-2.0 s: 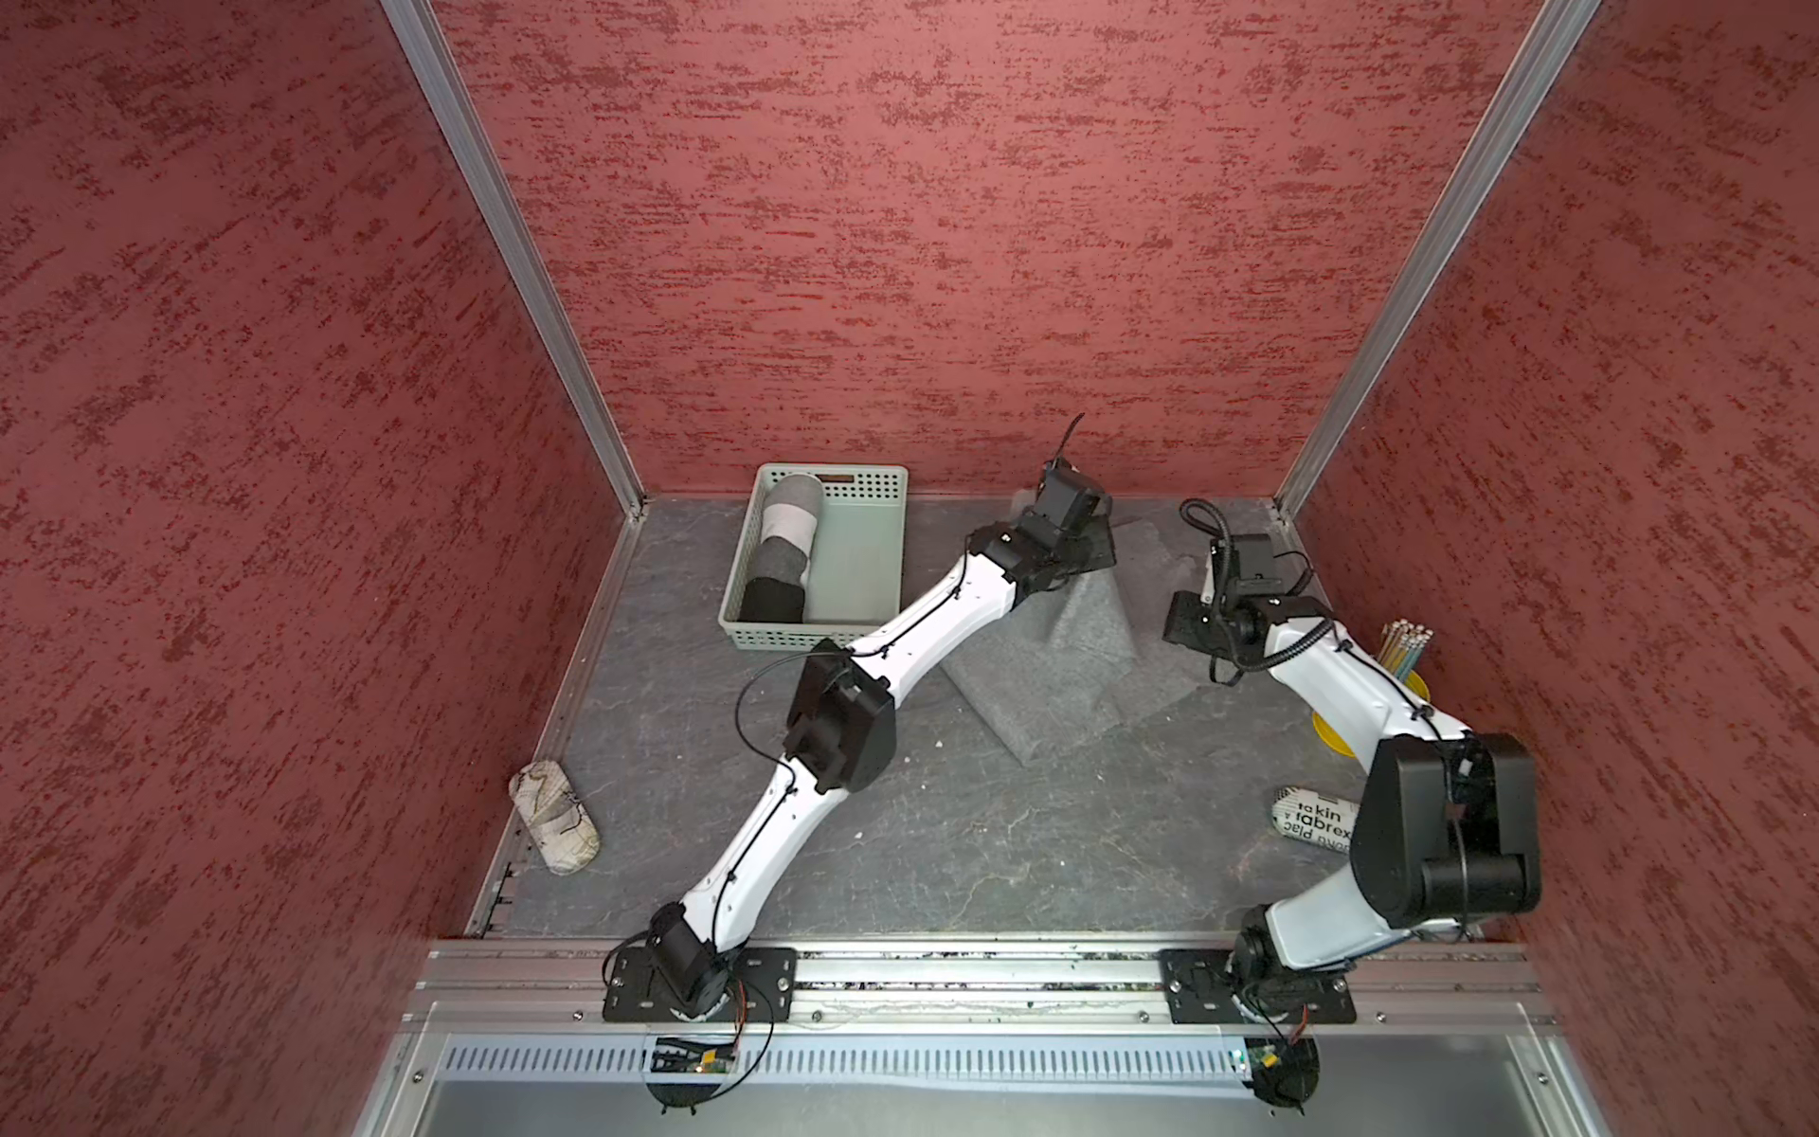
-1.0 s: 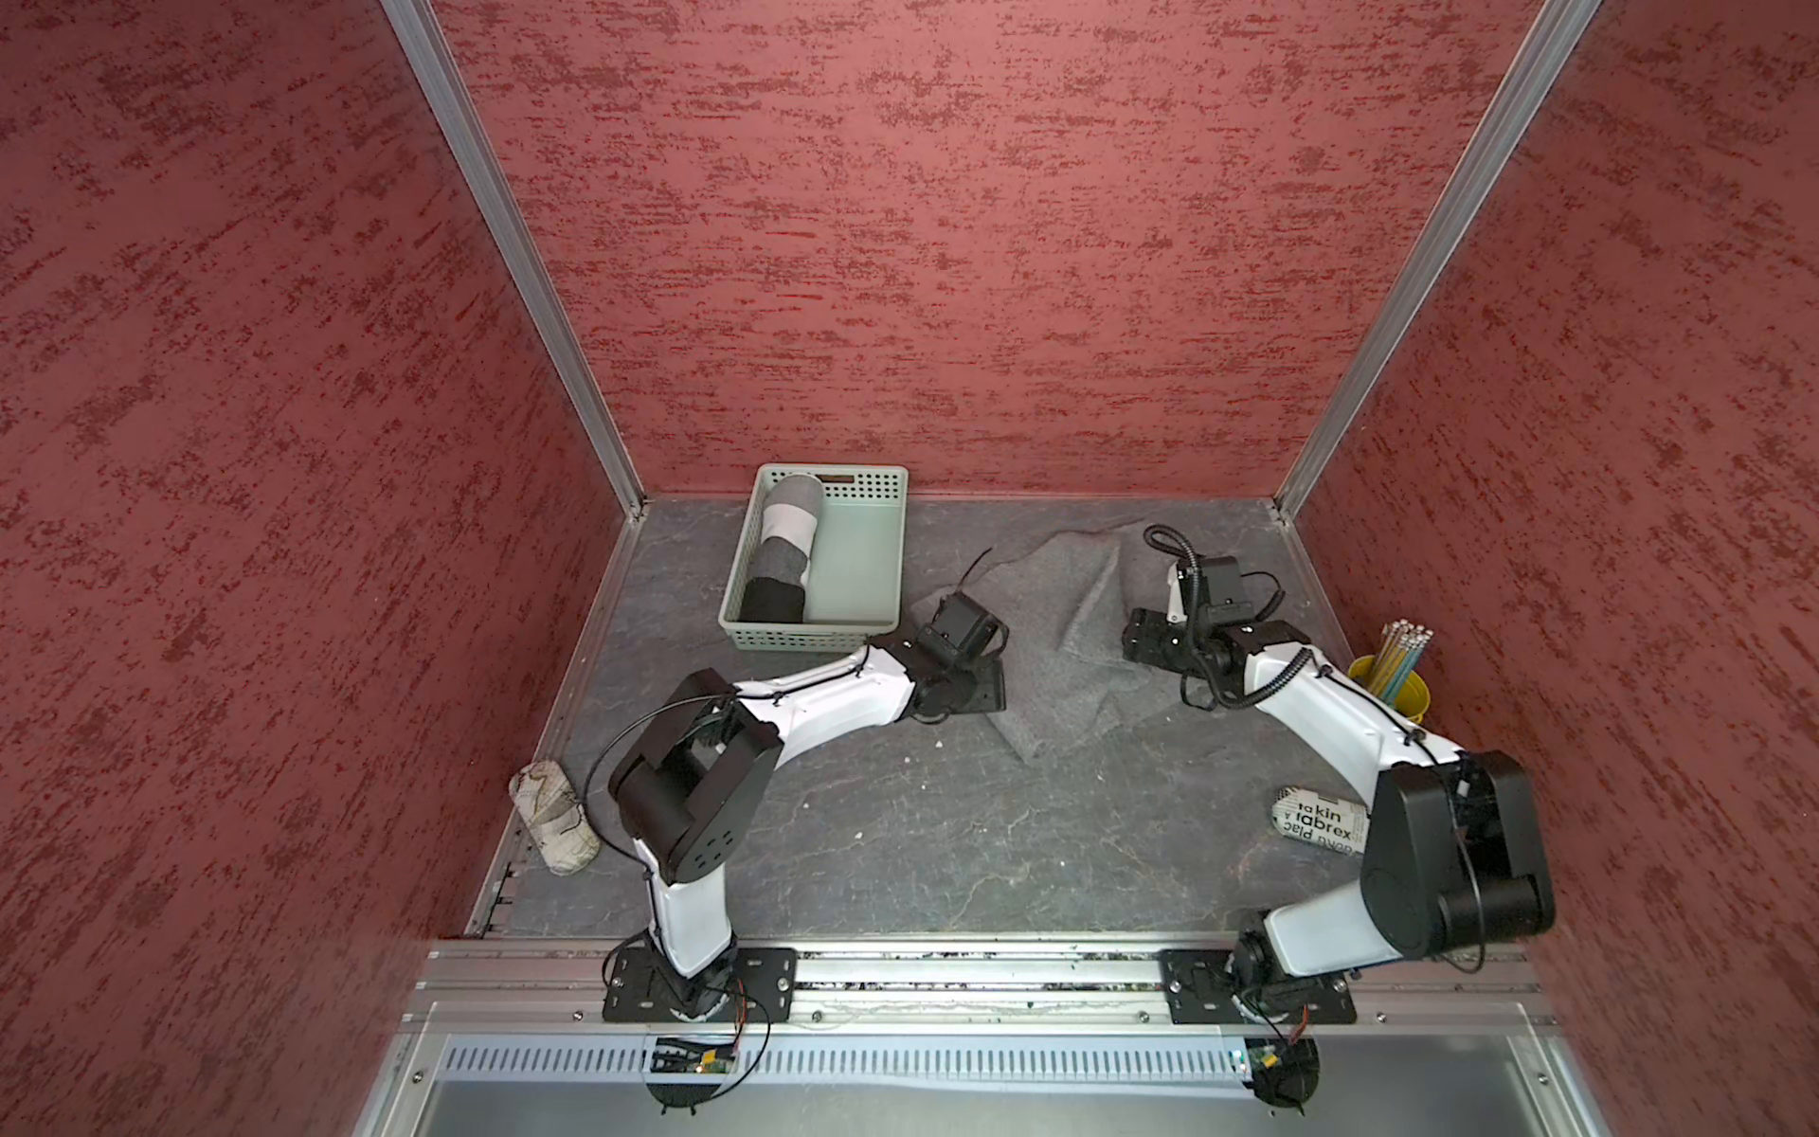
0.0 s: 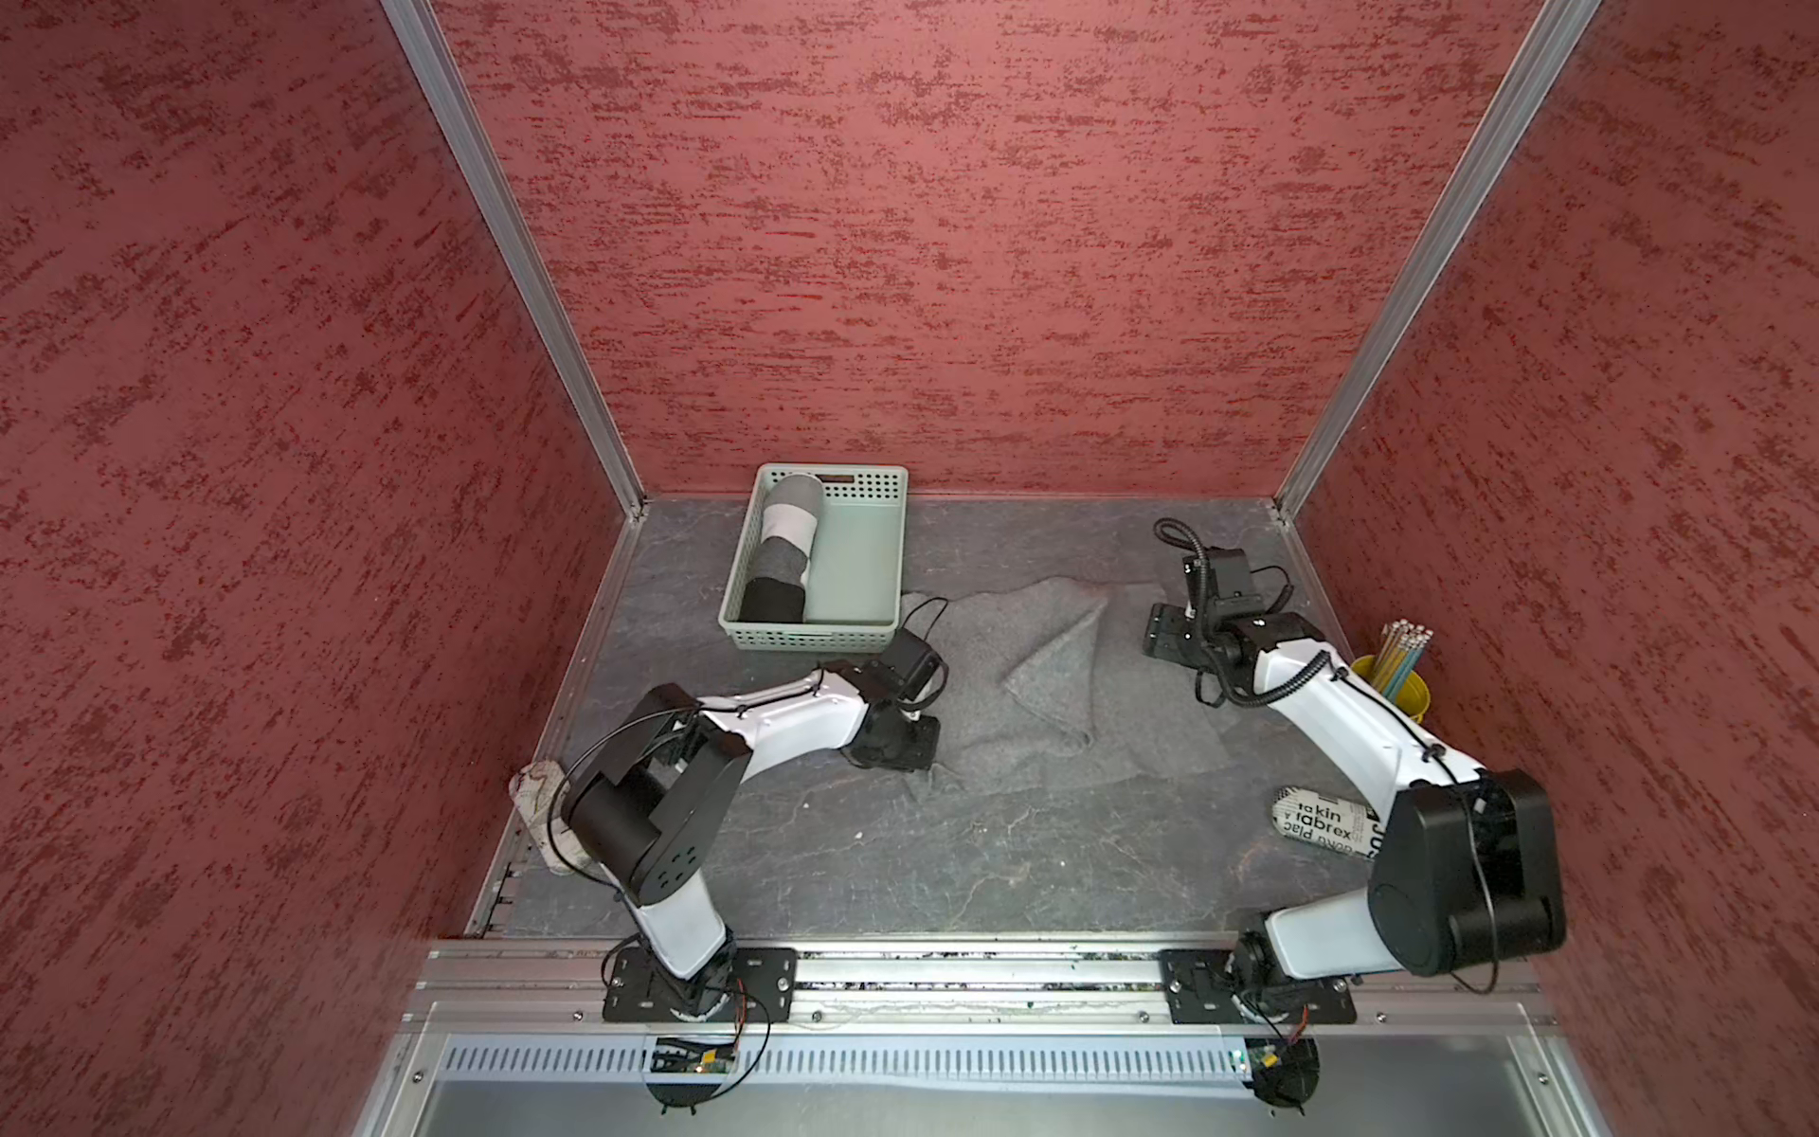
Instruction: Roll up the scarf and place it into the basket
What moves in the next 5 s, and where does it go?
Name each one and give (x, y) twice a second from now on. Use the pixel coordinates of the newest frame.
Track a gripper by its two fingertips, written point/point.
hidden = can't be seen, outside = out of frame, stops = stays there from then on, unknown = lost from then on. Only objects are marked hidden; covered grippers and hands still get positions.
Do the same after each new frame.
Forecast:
grey scarf: (1057, 694) (1047, 731) (1046, 733) (1053, 732) (1071, 730) (1088, 729) (1099, 734) stops
robot's left gripper: (916, 760)/(918, 760) (868, 755)/(916, 762) (971, 707)/(1022, 734) (1001, 714)/(1029, 734) (1037, 728)/(1038, 729) (1121, 730)/(1122, 731) (1197, 769)/(1198, 770) (1253, 818)/(1253, 818) (1209, 824)/(1240, 832) (1056, 658)/(1093, 677) (1026, 721)/(1044, 734)
robot's right gripper: (1153, 631)/(1203, 644) (1145, 652)/(1189, 669) (1135, 633)/(1161, 659) (1103, 634)/(1124, 663) (1115, 614)/(1116, 616) (1167, 592)/(1167, 593) (1216, 603)/(1216, 603) (1247, 659)/(1248, 659) (1237, 692)/(1278, 709) (1251, 697)/(1279, 713) (1224, 765)/(1230, 770)

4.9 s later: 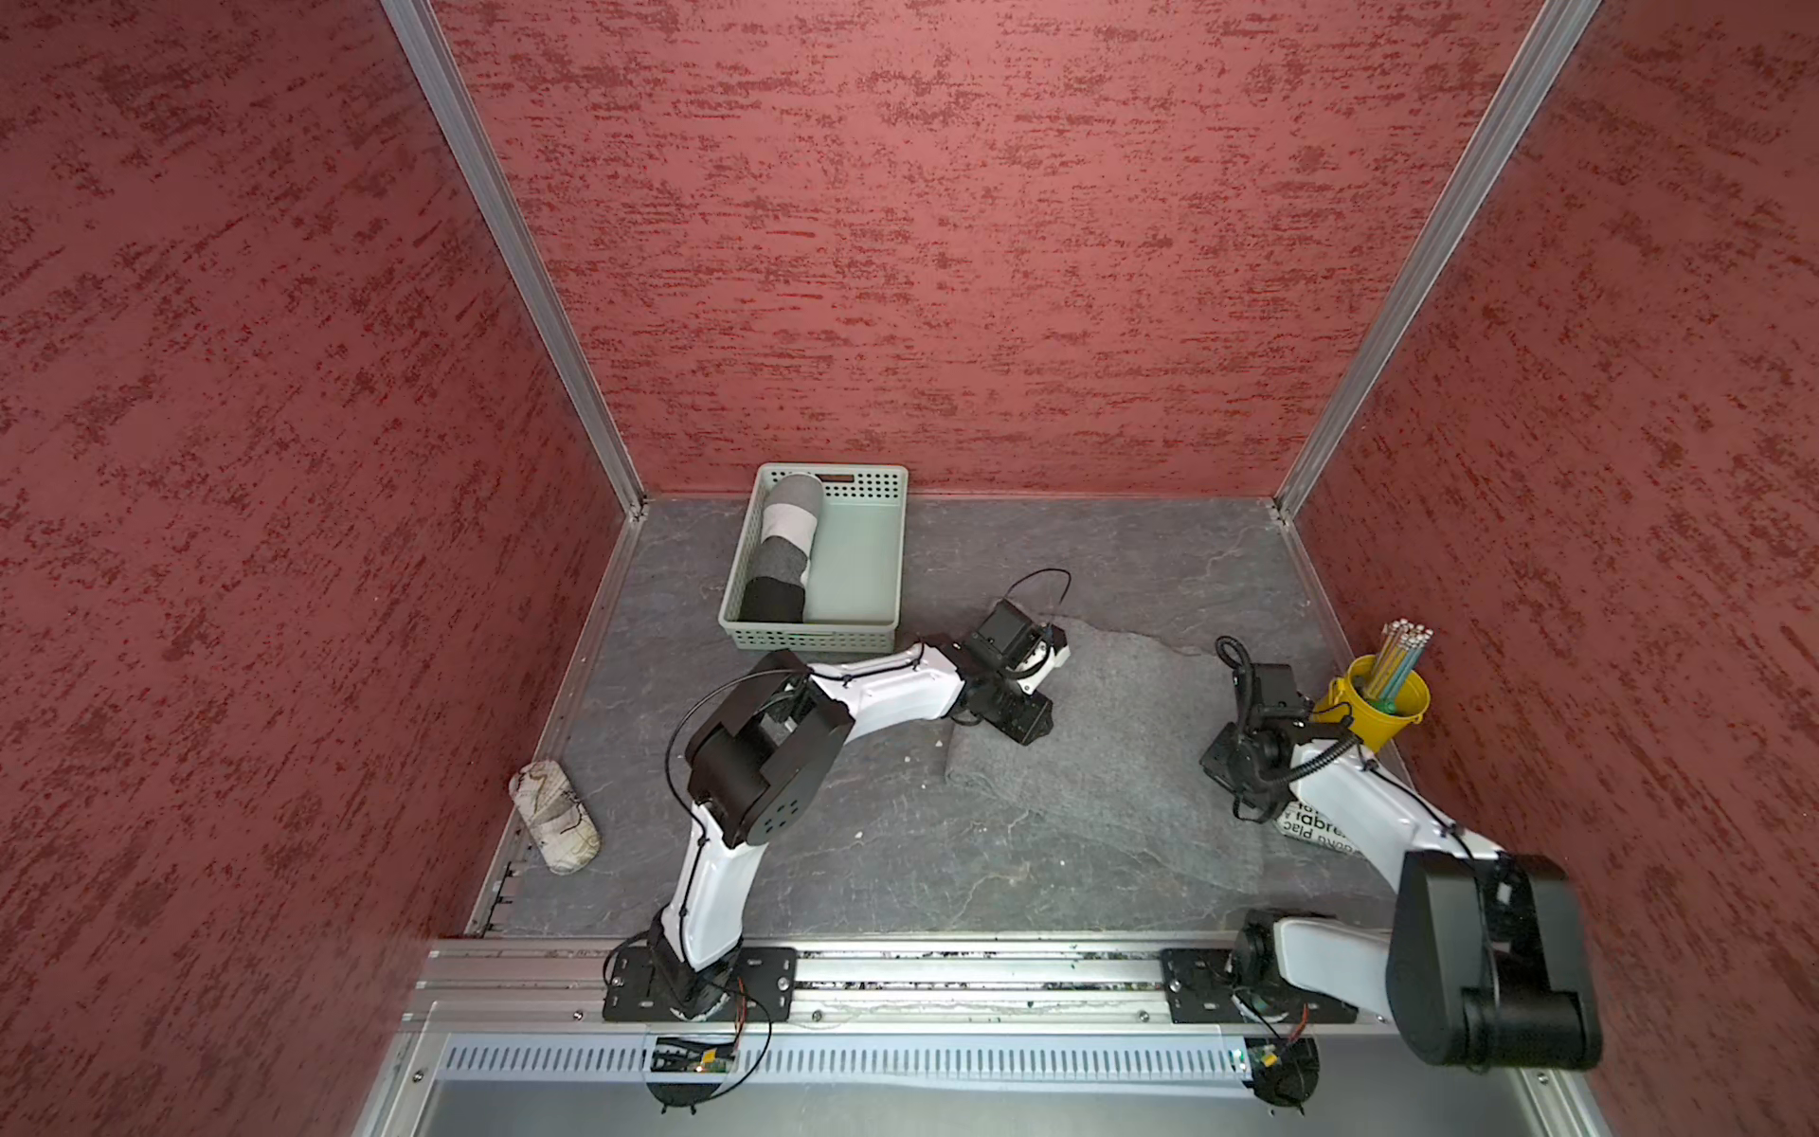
grey scarf: (1111, 742) (1104, 696) (1099, 667) (1097, 671) (1097, 671) (1097, 671) (1079, 675) (1082, 677) (1093, 677) stops
robot's left gripper: (1030, 716)/(1049, 729) (1005, 753)/(1025, 764) (1065, 733)/(1089, 747) (931, 699)/(960, 698) (900, 709)/(931, 705) (919, 717)/(962, 707) (888, 726)/(928, 712) (914, 722)/(939, 717) (967, 692)/(977, 692) (981, 669)/(989, 669) (986, 671)/(994, 671)
robot's right gripper: (1227, 774)/(1236, 780) (1186, 640)/(1197, 645) (1171, 580)/(1198, 586) (1050, 682)/(1079, 674) (1013, 787)/(1045, 768) (1032, 793)/(1052, 783) (996, 780)/(997, 779) (1019, 759)/(1020, 760) (1036, 752)/(1036, 752) (1038, 752)/(1043, 754) (1026, 718)/(1049, 718)

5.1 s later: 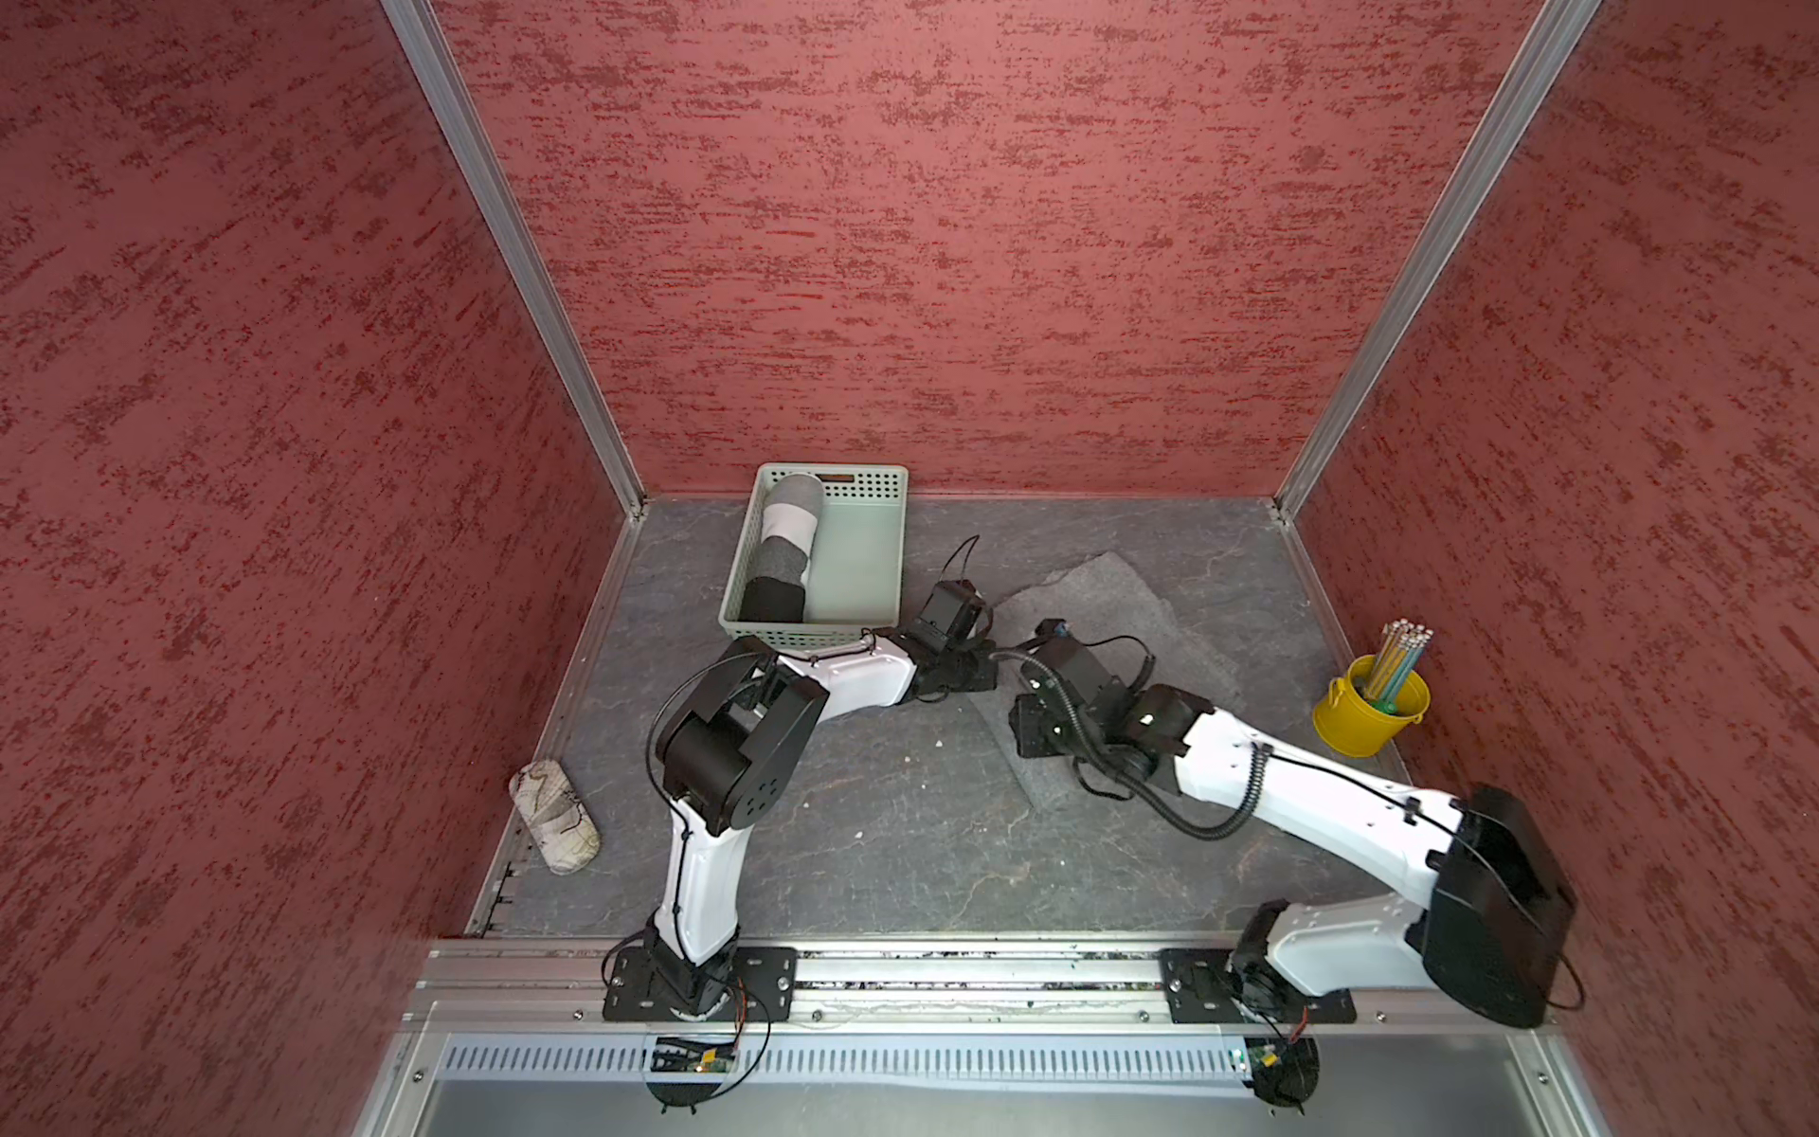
grey scarf: (1097, 677) (1097, 677) (1097, 674) (1088, 678) (1086, 679) (1071, 694) (1068, 705) (1082, 712) (1092, 707) stops
robot's left gripper: (987, 671)/(995, 671) (983, 672)/(993, 672) (971, 661)/(986, 660) (946, 606)/(965, 603) (941, 658)/(962, 657) (945, 692)/(965, 694) (942, 692)/(960, 693) (975, 700)/(986, 702) (1008, 685)/(1016, 687) stops
robot's right gripper: (1012, 719)/(1037, 717) (991, 754)/(1028, 737) (1003, 746)/(1028, 737) (1015, 739)/(1018, 739) (1032, 746)/(1034, 746) (1030, 736)/(1031, 737) (1014, 752)/(1015, 753) (1035, 768)/(1035, 770) (1029, 723)/(1035, 741) (1029, 687)/(1061, 702) (1017, 690)/(1051, 699)

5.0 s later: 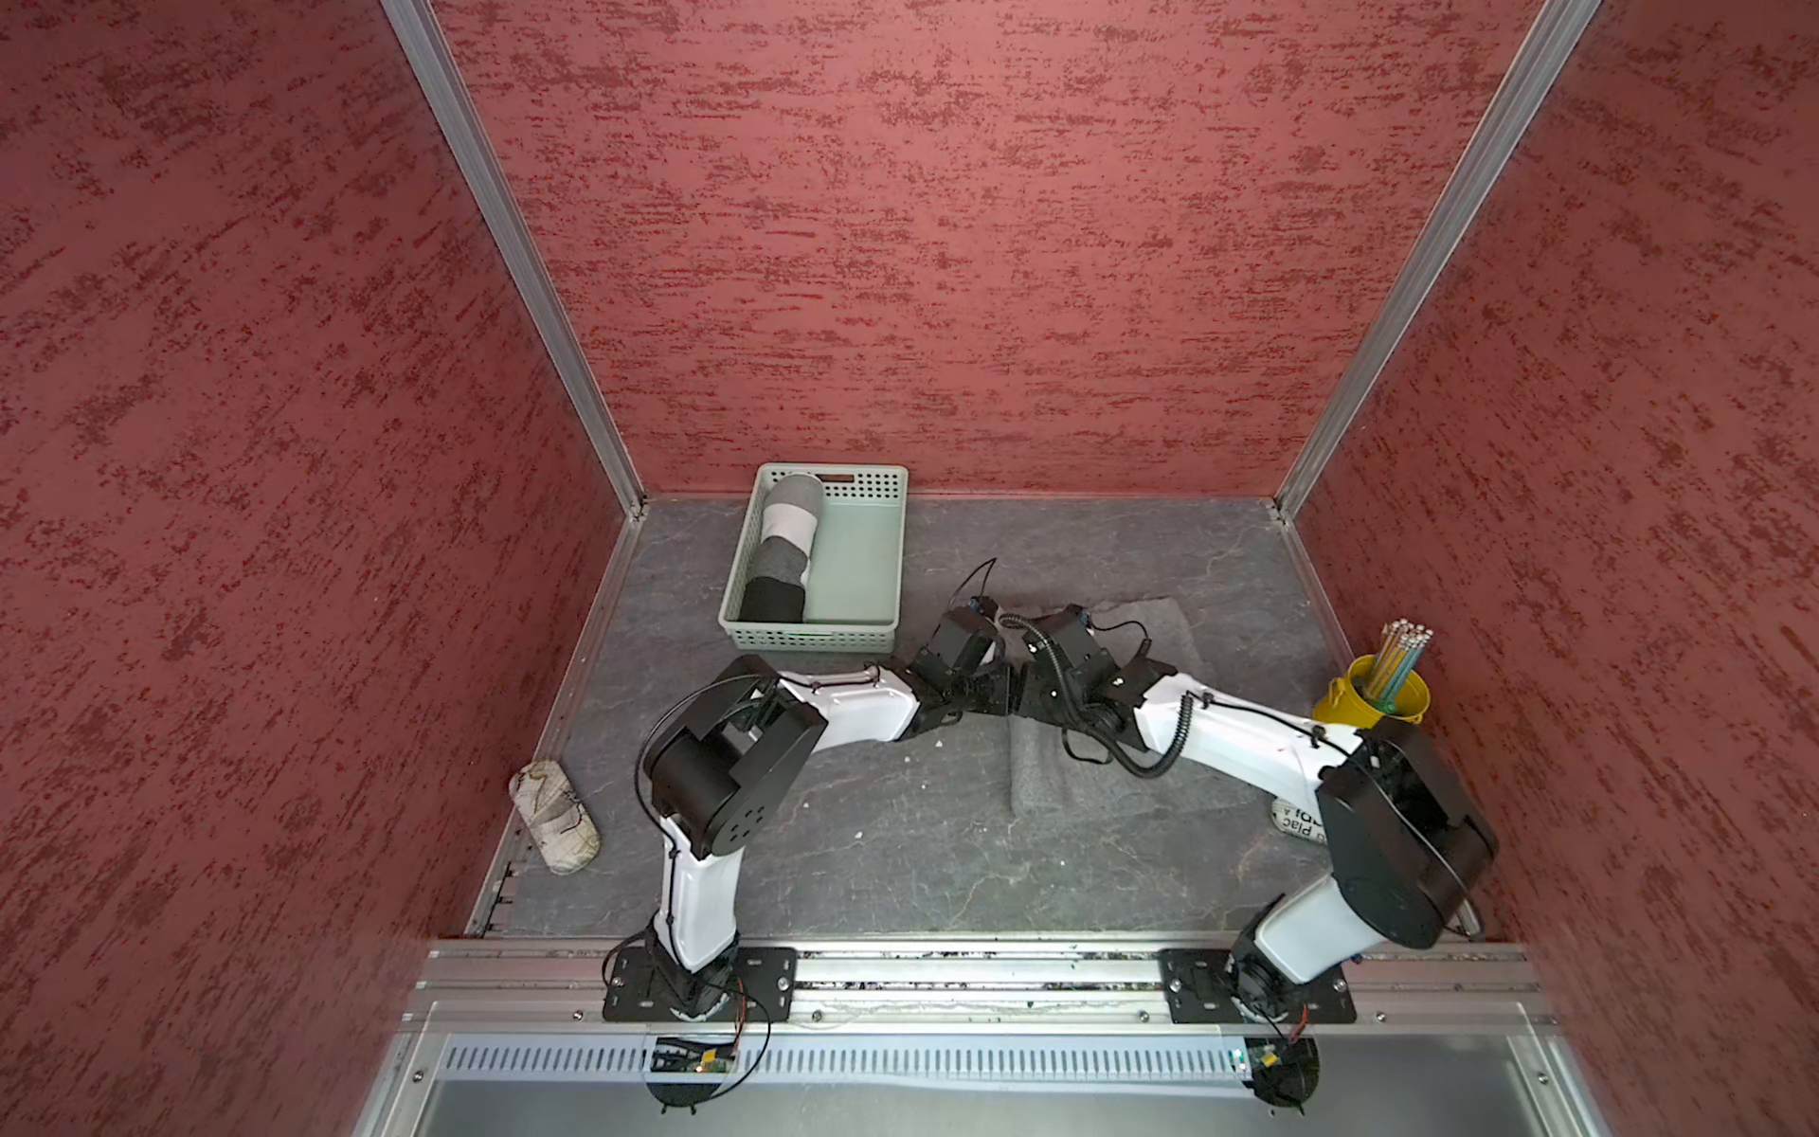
robot's left gripper: (1010, 685)/(1018, 686) (979, 693)/(1004, 694) (968, 732)/(1020, 737) (973, 737)/(975, 738) (977, 732)/(980, 733) (977, 733)/(980, 734) (963, 736)/(966, 737) (996, 728)/(1014, 735) (1049, 737)/(1069, 746) (1053, 741)/(1088, 755) (995, 663)/(1052, 669)
robot's right gripper: (1016, 691)/(1051, 699) (1022, 702)/(1038, 706) (996, 669)/(1000, 671) (987, 654)/(1004, 669) (988, 562)/(1020, 575) (974, 611)/(1013, 617) (982, 615)/(986, 616) (1010, 611)/(1012, 612) (1017, 612)/(1026, 618) (1064, 594)/(1094, 604) (1089, 624)/(1126, 634)

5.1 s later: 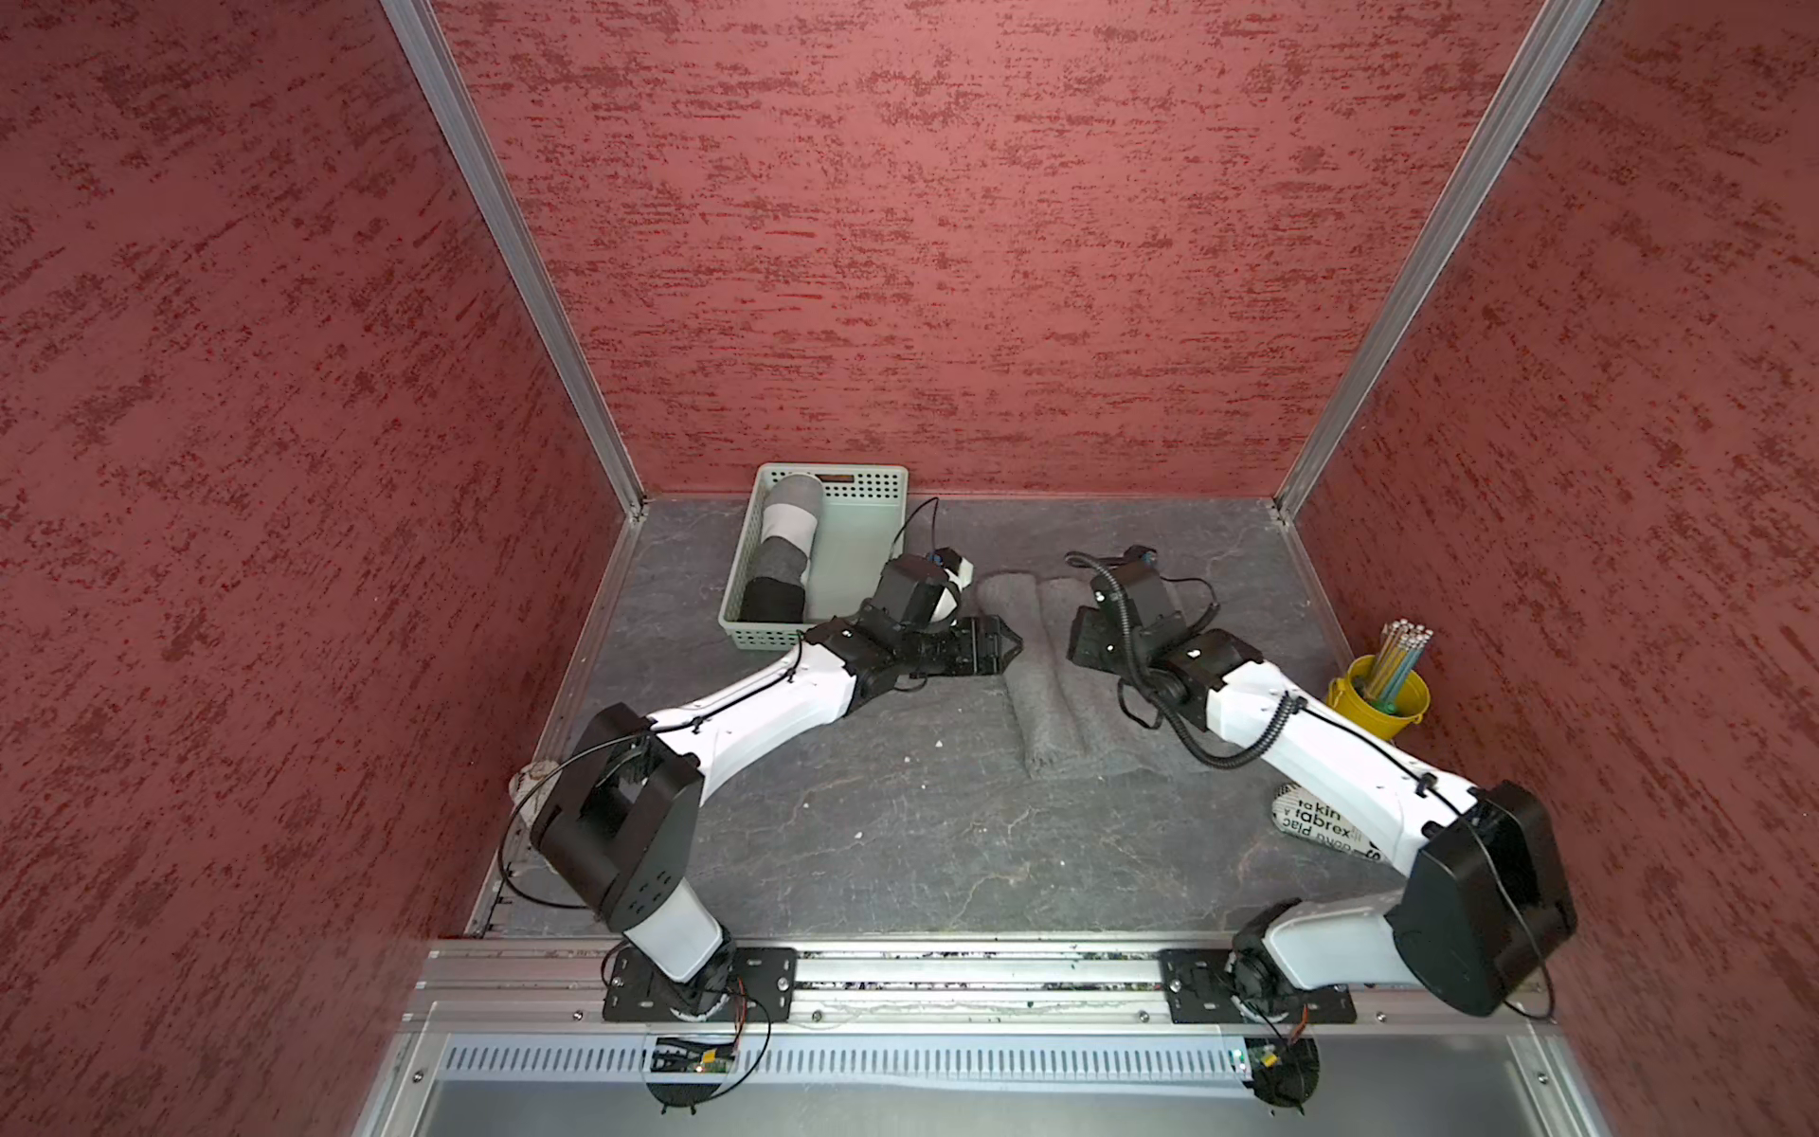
grey scarf: (1083, 674) (1083, 673) (1085, 669) (1090, 666) (1037, 691) (1057, 694) (1066, 694) (1069, 694) (1070, 692) (1068, 691) (1048, 706)
robot's left gripper: (972, 650)/(1021, 647) (898, 664)/(942, 651) (826, 656)/(873, 636) (823, 652)/(871, 632) (861, 660)/(909, 648) (1011, 637)/(1033, 641) (1041, 654)/(1052, 656) (1046, 652)/(1056, 654) (1045, 653)/(1055, 654) (1022, 633)/(1046, 631) (985, 576)/(1016, 576)
robot's right gripper: (1073, 627)/(1111, 635) (979, 686)/(1026, 676) (1015, 704)/(1061, 691) (1054, 691)/(1056, 691) (1010, 719)/(1011, 720) (1030, 718)/(1031, 720) (1044, 705)/(1053, 719) (1043, 693)/(1076, 695) (1029, 745)/(1075, 728) (1063, 736)/(1071, 734) (1031, 751)/(1035, 753)

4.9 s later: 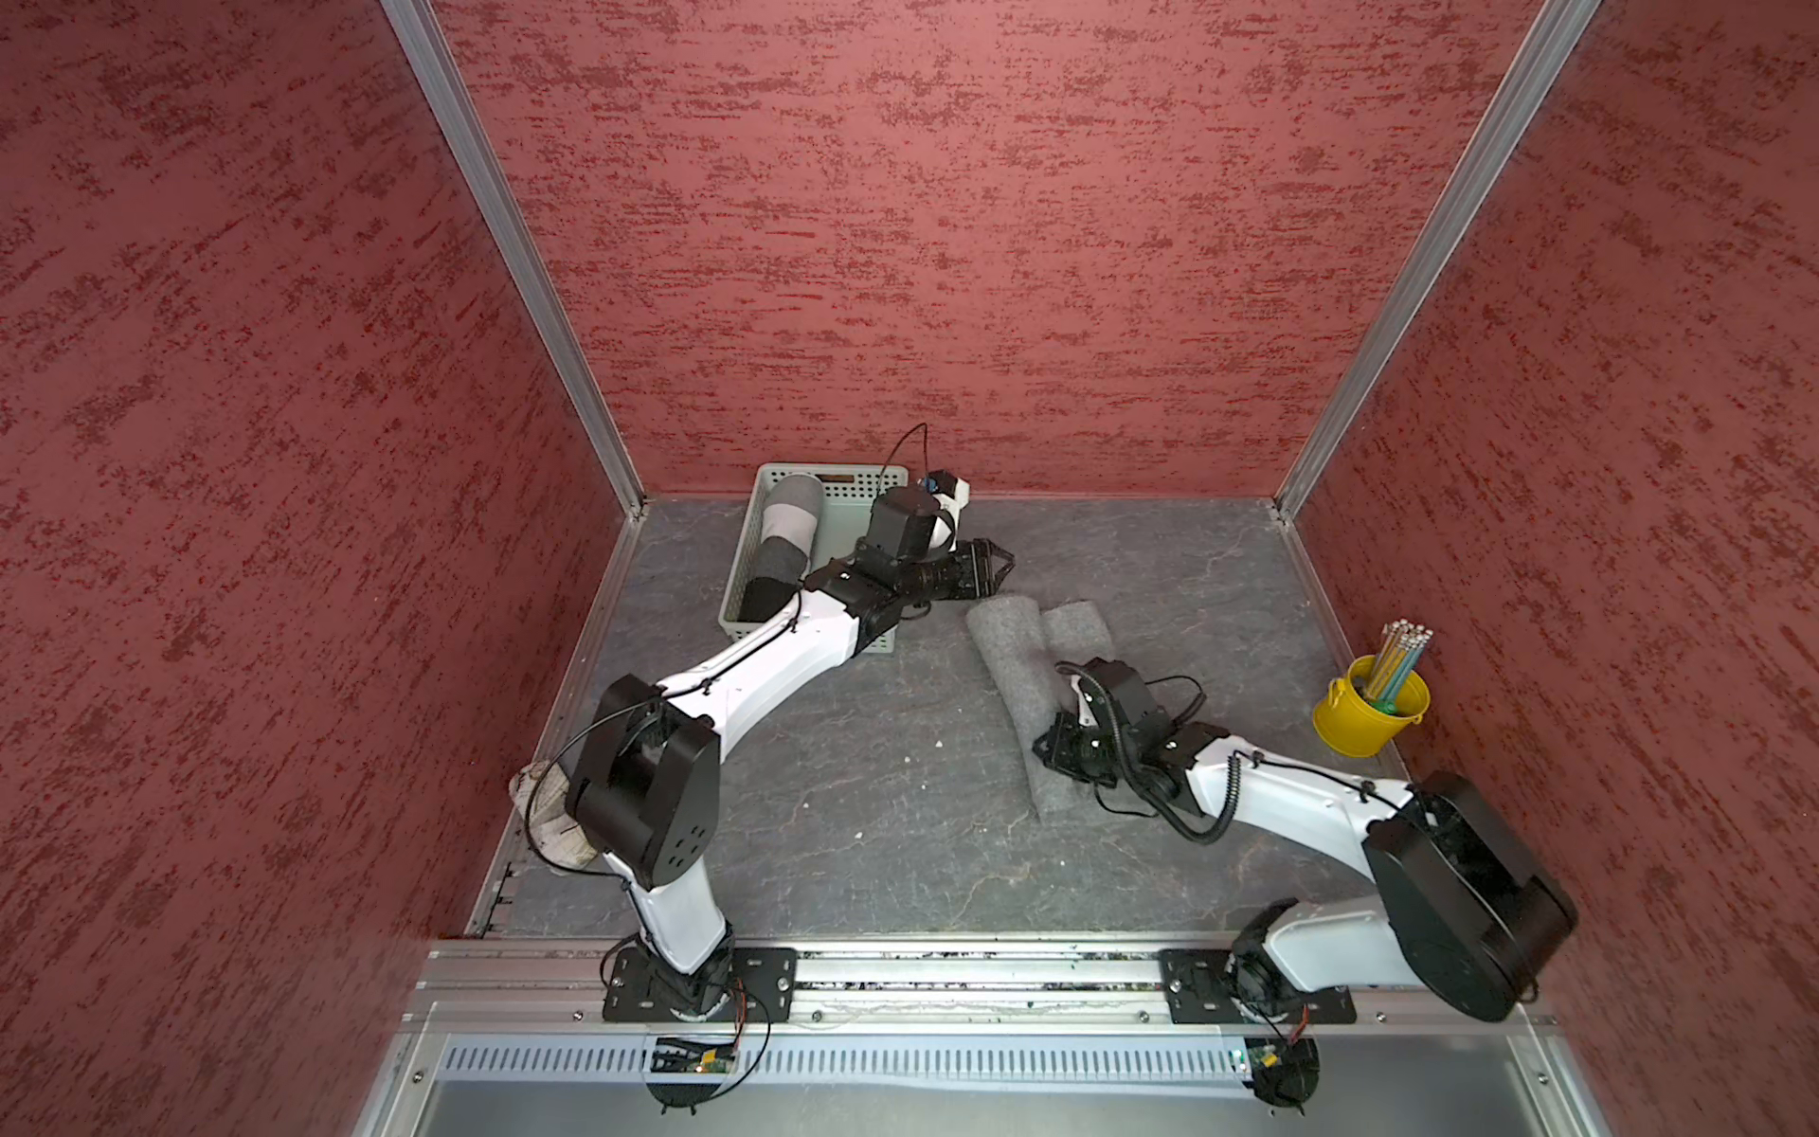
grey scarf: (1043, 702) (1065, 721) (1074, 731) (1080, 731) (1083, 731) (1083, 728) (1067, 711) (1049, 702) stops
robot's left gripper: (982, 564)/(1013, 563) (1024, 628)/(1044, 632) (1076, 663)/(1089, 667) (1086, 671)/(1099, 675) (1101, 676)/(1118, 679) (1085, 658)/(1117, 659) (1002, 639)/(1042, 633) (1010, 693)/(1050, 686) (1020, 697)/(1062, 687) (1031, 702)/(1073, 691) (1047, 682)/(1052, 681)
robot's right gripper: (1034, 748)/(1039, 750) (1046, 751)/(1048, 755) (1066, 748)/(1077, 768) (1105, 726)/(1140, 744) (1046, 754)/(1103, 755) (1072, 791)/(1128, 795) (1028, 765)/(1080, 776) (1028, 724)/(1082, 738) (1090, 694)/(1126, 714) (1070, 698)/(1092, 715) (1068, 689)/(1091, 708)

